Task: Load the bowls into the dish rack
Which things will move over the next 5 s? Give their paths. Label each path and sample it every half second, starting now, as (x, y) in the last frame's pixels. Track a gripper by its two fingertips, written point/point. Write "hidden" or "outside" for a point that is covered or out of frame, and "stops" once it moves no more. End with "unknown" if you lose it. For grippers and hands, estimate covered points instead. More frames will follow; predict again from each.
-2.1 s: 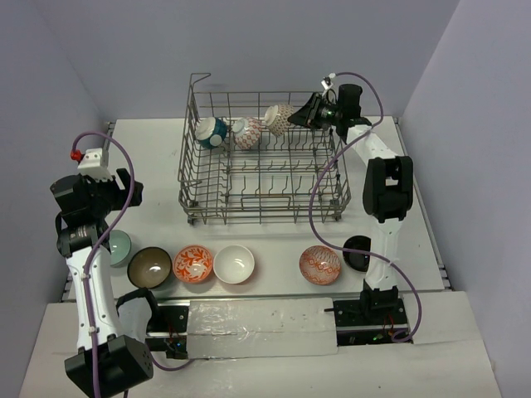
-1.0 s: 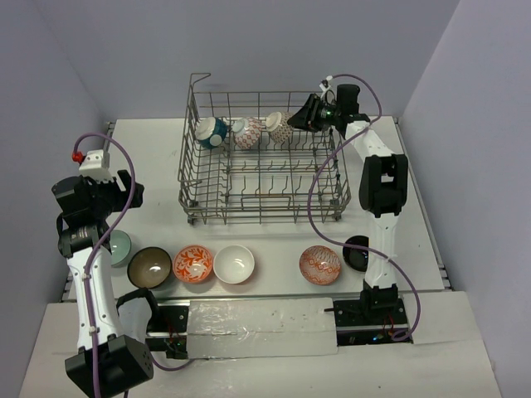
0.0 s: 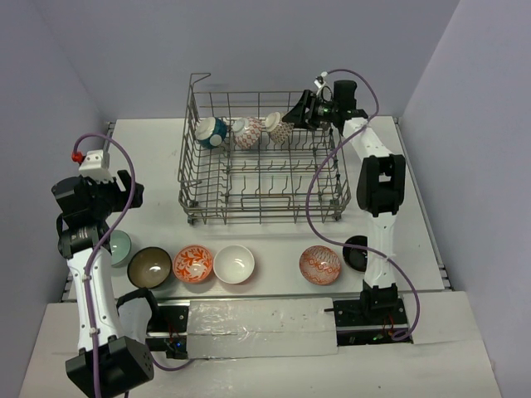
robot's left gripper: (119, 189)/(142, 186) (119, 189)/(142, 186) (119, 189)/(142, 186) (118, 188)/(142, 186) (118, 188)/(142, 186) (118, 188)/(142, 186) (118, 188)/(142, 186) (116, 187)/(140, 185) (106, 190)/(131, 186) (97, 193)/(122, 188) (98, 197)/(122, 191)
robot's right gripper: (281, 119)/(290, 124) (279, 121)/(290, 125) (280, 126)/(291, 128) (280, 133)/(292, 135) (281, 134)/(293, 136) (284, 132)/(296, 134) (286, 133)/(298, 134) (293, 120)/(306, 116) (279, 184)/(285, 166) (277, 264)/(273, 240) (262, 275)/(257, 252)

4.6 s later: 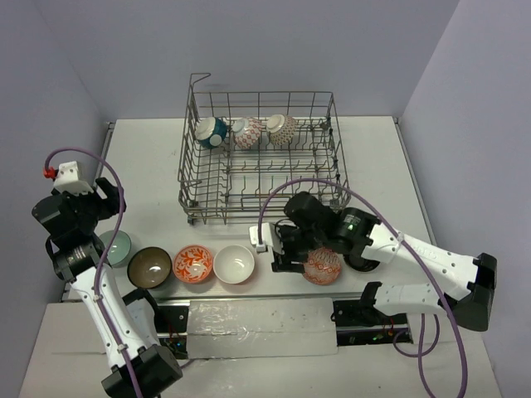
robot's left gripper: (96, 194)/(121, 188) (98, 198)/(123, 192) (104, 203)/(128, 199) (108, 202)/(132, 199) (109, 201)/(133, 198) stops
robot's right gripper: (277, 270)/(273, 246) (260, 275)/(256, 252) (250, 280)/(245, 259) (248, 285)/(244, 266) (246, 285)/(243, 272) (245, 281)/(243, 275) (244, 278)/(243, 276) (244, 278)/(243, 277) (244, 279)/(243, 277) (246, 282)/(244, 276) (243, 277)/(242, 275)

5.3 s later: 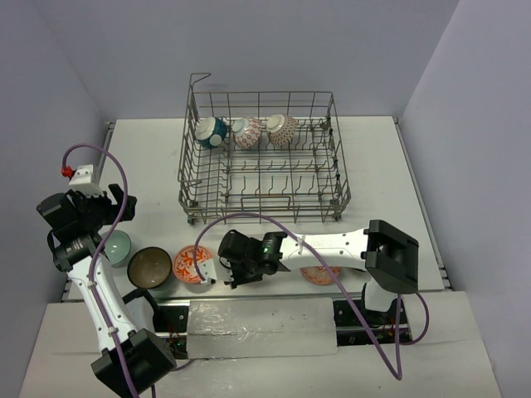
orange bowl with white interior: (232, 265) (245, 227) (258, 190) (272, 155) (289, 126) (308, 110) (315, 117) (311, 120) (309, 118) stops
robot's right gripper: (244, 277)/(243, 275) (245, 272)/(245, 271) (255, 231)/(254, 229) (274, 165)/(274, 164) (289, 118)/(289, 118) (315, 100)/(316, 100) (318, 110)/(318, 110) (315, 113)/(315, 113) (314, 109)/(314, 110) (315, 107)/(315, 107) (319, 107)/(319, 107)

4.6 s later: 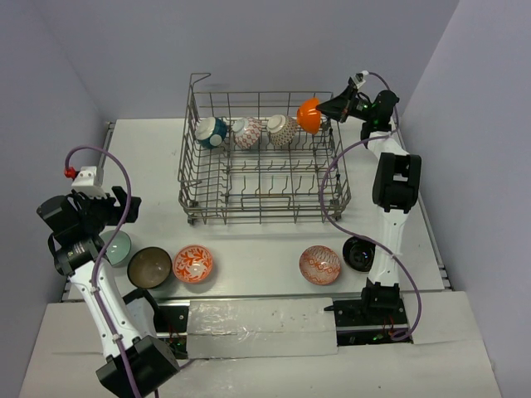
orange bowl with white interior: (309, 116) (312, 116) (314, 115) (318, 117) stops
robot's right gripper: (315, 107)/(315, 107) (319, 107)/(319, 107) (322, 107)/(321, 108) (324, 111)/(323, 115) (325, 110)/(324, 115) (325, 110)/(325, 116) (325, 108)/(327, 116) (327, 110)/(333, 117) (326, 111)/(334, 117) (319, 111)/(330, 115) (321, 113)/(334, 116)

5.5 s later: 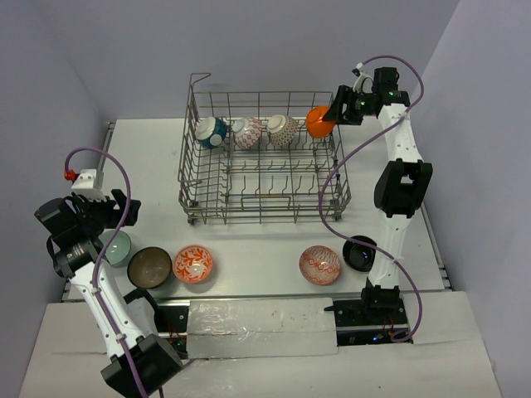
robot's right gripper: (322, 118)/(335, 121) (324, 119)/(337, 121) (329, 115)/(343, 117) (325, 110)/(339, 111) (310, 119)/(324, 119) (310, 119)/(324, 120) (309, 125)/(323, 125) (305, 132)/(317, 131) (318, 113)/(332, 111) (324, 113)/(339, 113) (326, 117)/(341, 119)

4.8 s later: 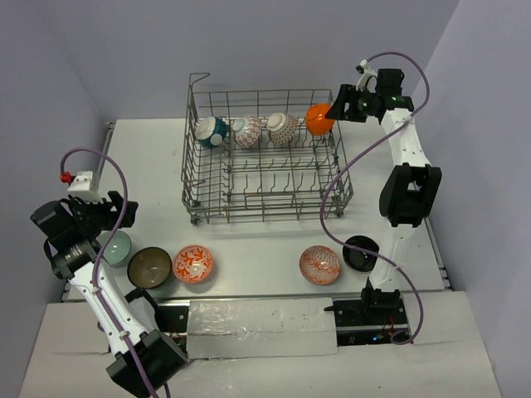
robot's left gripper: (114, 203)/(137, 203) (114, 204)/(137, 203) (115, 204)/(137, 203) (115, 204)/(138, 204) (115, 204)/(138, 204) (116, 205)/(138, 204) (113, 204)/(137, 204) (96, 208)/(120, 202) (82, 205)/(107, 198) (66, 191)/(91, 182) (69, 192)/(94, 184)
robot's right gripper: (326, 115)/(341, 116) (325, 119)/(339, 121) (324, 127)/(338, 129) (322, 117)/(334, 118) (315, 118)/(329, 119) (302, 123)/(318, 127) (273, 152)/(288, 143) (264, 220)/(269, 196) (258, 272)/(252, 245) (231, 278)/(223, 253) (211, 287)/(201, 264)

